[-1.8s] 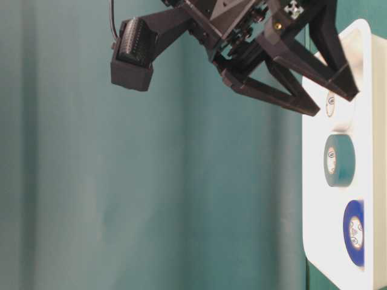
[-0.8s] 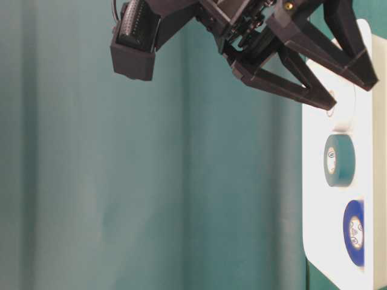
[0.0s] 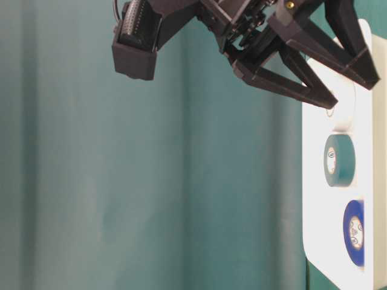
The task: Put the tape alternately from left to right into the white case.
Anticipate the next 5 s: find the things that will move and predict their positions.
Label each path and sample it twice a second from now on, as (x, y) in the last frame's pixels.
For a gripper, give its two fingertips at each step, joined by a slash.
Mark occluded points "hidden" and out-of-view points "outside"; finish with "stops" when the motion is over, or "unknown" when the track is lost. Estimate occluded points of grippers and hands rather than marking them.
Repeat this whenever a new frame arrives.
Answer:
red tape roll: hidden hidden hidden hidden hidden hidden (343, 289) (319, 260) (306, 225) (308, 216) (321, 217)
right gripper: (335, 105)/(377, 84) (335, 105)/(377, 84) (336, 104)/(378, 83) (336, 103)/(378, 82) (336, 103)/(378, 82) (336, 103)/(378, 82) (337, 102)/(379, 81) (337, 102)/(379, 81) (339, 100)/(381, 79) stops
left gripper: outside outside outside outside outside outside outside (304, 252)/(301, 248) (302, 228)/(299, 225) (305, 218)/(302, 216) (310, 217)/(306, 215)

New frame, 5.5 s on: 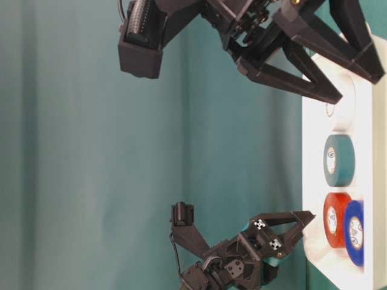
right gripper: (340, 100)/(382, 78) (340, 100)/(382, 78) (340, 100)/(382, 78) (345, 109)/(382, 88) (358, 131)/(384, 113) (371, 153)/(386, 139) (380, 171)/(386, 159) (383, 183)/(386, 173) (386, 194)/(386, 187) (386, 200)/(386, 195) (386, 200)/(386, 198)
left gripper: (314, 216)/(309, 214) (335, 241)/(320, 234) (356, 266)/(331, 253) (369, 282)/(339, 266) (373, 285)/(341, 269) (377, 288)/(344, 273) (381, 289)/(346, 277) (383, 289)/(348, 279) (386, 289)/(350, 282) stops

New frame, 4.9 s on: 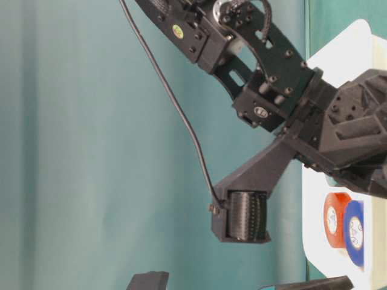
yellow tape roll: hidden hidden (385, 152) (364, 134) (341, 110) (335, 99) (336, 93) (346, 91) (356, 91) stops
right gripper: (386, 202)/(386, 199) (386, 195)/(386, 192) (386, 163)/(386, 160) (358, 136)/(361, 133) (332, 114)/(336, 111) (328, 103)/(331, 100) (329, 97)/(333, 94) (333, 94)/(338, 91) (336, 93)/(344, 90) (325, 100)/(347, 98) (327, 102)/(360, 97)

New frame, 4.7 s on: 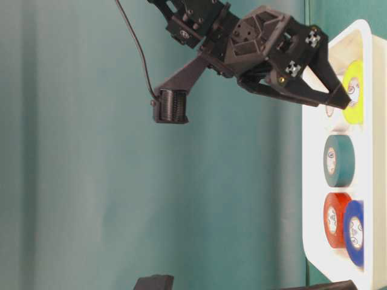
right gripper: (317, 105)/(349, 104) (327, 102)/(360, 98) (329, 101)/(363, 97) (336, 96)/(370, 91) (338, 95)/(372, 89) (338, 95)/(372, 89) (341, 92)/(375, 86) (343, 90)/(377, 83) (345, 89)/(379, 82) (346, 86)/(381, 79) (347, 86)/(382, 79)
left gripper: (386, 289)/(355, 286) (386, 289)/(352, 281) (385, 281)/(351, 263) (385, 236)/(364, 215) (386, 166)/(386, 153) outside outside outside outside outside outside

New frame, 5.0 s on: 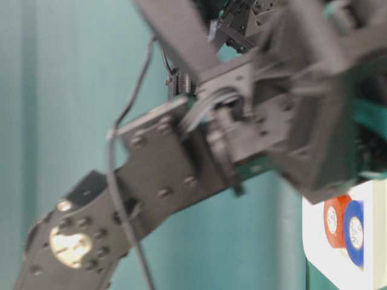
black tape roll: hidden hidden hidden (368, 158) (337, 153) (331, 153) (341, 154) (351, 154) (357, 155) stops
right gripper: (347, 86)/(382, 79) (348, 85)/(382, 78) (348, 85)/(383, 77) (351, 82)/(386, 74) (351, 81)/(386, 74) (351, 81)/(386, 74) (352, 81)/(386, 73) (352, 80)/(386, 73) (353, 80)/(386, 72) (355, 78)/(386, 70) (355, 77)/(386, 70)
left gripper: outside outside (386, 156)/(386, 158) (361, 164)/(357, 167) (331, 159)/(328, 162) (323, 161)/(319, 164) (327, 168)/(321, 170) (330, 174)/(322, 177) (335, 196)/(326, 197) (339, 244)/(328, 239) (339, 280)/(320, 268)

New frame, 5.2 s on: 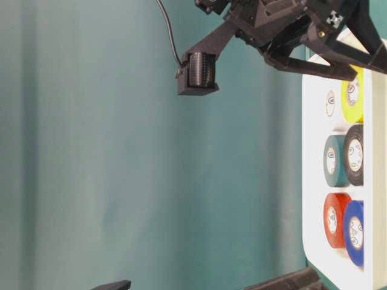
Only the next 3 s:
right gripper: (356, 77)/(386, 69) (339, 84)/(374, 71) (322, 66)/(354, 42) (320, 46)/(350, 19) (319, 31)/(346, 1) (311, 30)/(334, 5) (280, 28)/(288, 25)

